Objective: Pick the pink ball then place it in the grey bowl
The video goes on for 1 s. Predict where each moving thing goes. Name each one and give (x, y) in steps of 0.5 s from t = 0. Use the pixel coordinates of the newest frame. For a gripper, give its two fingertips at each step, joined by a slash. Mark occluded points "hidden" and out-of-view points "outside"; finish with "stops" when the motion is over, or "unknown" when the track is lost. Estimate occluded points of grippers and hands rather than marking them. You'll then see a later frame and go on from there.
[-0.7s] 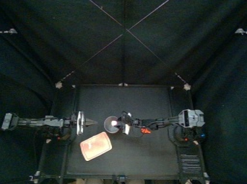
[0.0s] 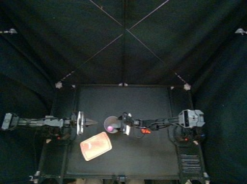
pink ball: (110, 129) (115, 128) (115, 128)
right gripper: (113, 119)/(113, 129) (132, 120)/(132, 130) (141, 120)/(142, 130)

